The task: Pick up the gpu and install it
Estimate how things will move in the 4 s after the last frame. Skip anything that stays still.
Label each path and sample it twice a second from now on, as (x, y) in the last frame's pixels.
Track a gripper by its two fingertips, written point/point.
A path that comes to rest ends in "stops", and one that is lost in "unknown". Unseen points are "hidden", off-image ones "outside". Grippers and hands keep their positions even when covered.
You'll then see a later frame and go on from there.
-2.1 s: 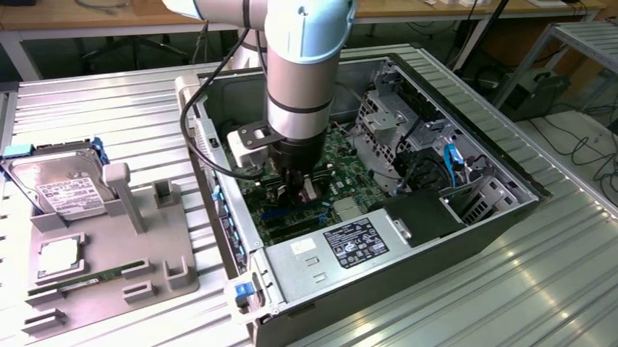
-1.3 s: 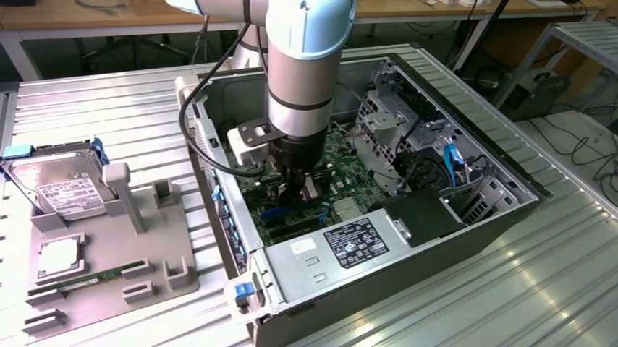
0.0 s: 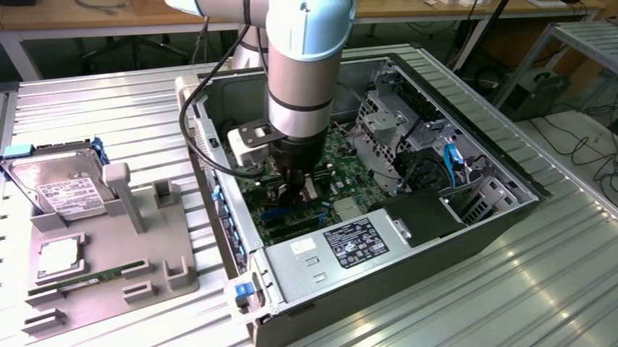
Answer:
gripper: (290, 197)/(294, 205) (290, 199)/(294, 207) (289, 200)/(294, 208) (289, 201)/(294, 209) (289, 203)/(293, 211) (289, 202)/(293, 211) (288, 188)/(296, 203) (290, 174)/(298, 189) (291, 174)/(299, 188)

